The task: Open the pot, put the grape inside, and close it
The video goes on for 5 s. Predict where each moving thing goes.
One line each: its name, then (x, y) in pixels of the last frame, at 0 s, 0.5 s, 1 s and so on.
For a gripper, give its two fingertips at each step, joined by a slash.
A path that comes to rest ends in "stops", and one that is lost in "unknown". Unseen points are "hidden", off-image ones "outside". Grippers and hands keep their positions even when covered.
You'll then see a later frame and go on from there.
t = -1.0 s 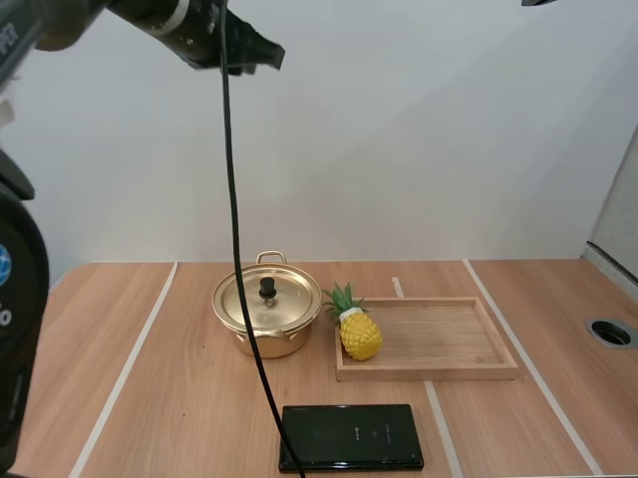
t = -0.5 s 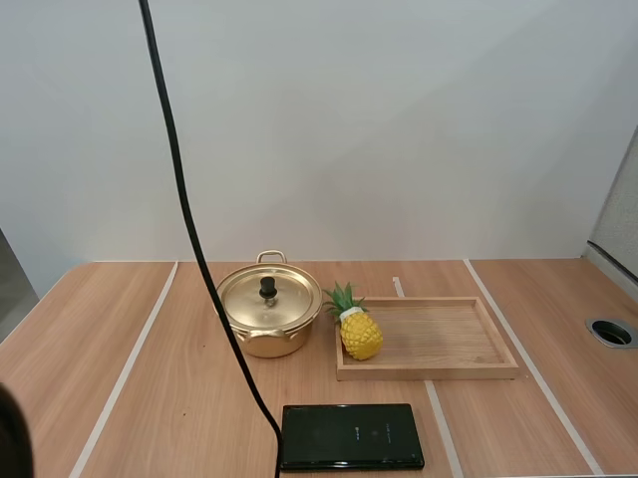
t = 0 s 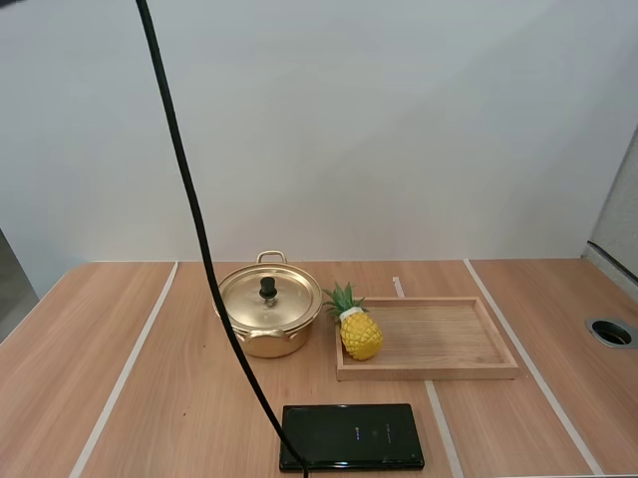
robot's left gripper: outside (168, 64)/(168, 64) (165, 61)/(165, 61) (150, 51)/(150, 51) (124, 32)/(124, 32) outside outside outside (157, 214)/(157, 214) (169, 243)/(169, 243) (184, 280)/(184, 280)
robot's right gripper: outside (472, 80)/(472, 80) (483, 70)/(483, 70) (477, 133)/(477, 133) (504, 146)/(505, 146) (512, 94)/(512, 94) (574, 86)/(575, 86) (567, 111)/(567, 111) (485, 237)/(485, 237) (469, 279)/(469, 279) (462, 310)/(462, 310)

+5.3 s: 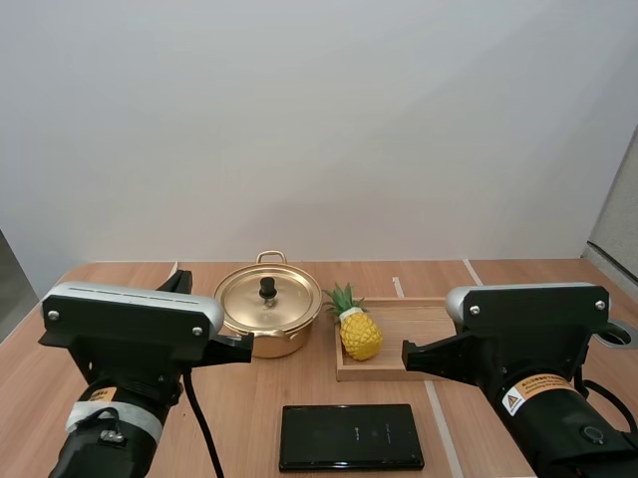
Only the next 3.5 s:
robot's left gripper: (183, 279)/(183, 279) (191, 292)/(191, 292) (197, 328)/(197, 328) (200, 342)/(200, 342) stops
robot's right gripper: (462, 310)/(462, 310) (462, 310)/(462, 310) (462, 310)/(462, 310) (462, 310)/(462, 310) (462, 312)/(462, 312) (458, 347)/(458, 347) (456, 356)/(456, 356) (462, 356)/(462, 356)

